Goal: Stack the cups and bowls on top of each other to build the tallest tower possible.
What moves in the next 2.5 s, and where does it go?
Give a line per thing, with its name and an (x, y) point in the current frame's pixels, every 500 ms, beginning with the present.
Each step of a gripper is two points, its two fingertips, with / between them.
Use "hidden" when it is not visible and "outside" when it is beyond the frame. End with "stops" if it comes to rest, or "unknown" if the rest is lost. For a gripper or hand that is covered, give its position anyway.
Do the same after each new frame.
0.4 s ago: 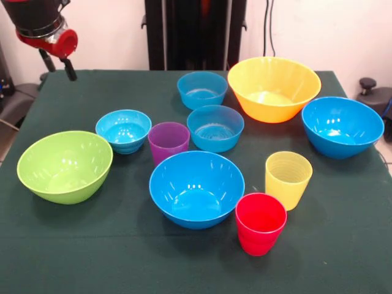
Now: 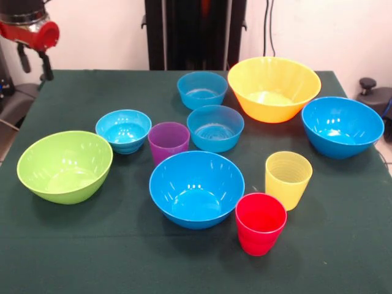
gripper: (49, 80)/(33, 74) (53, 79)/(34, 75) (91, 81)/(71, 79) (121, 68)/(101, 69) (155, 39)/(133, 43) (196, 24)/(174, 29)

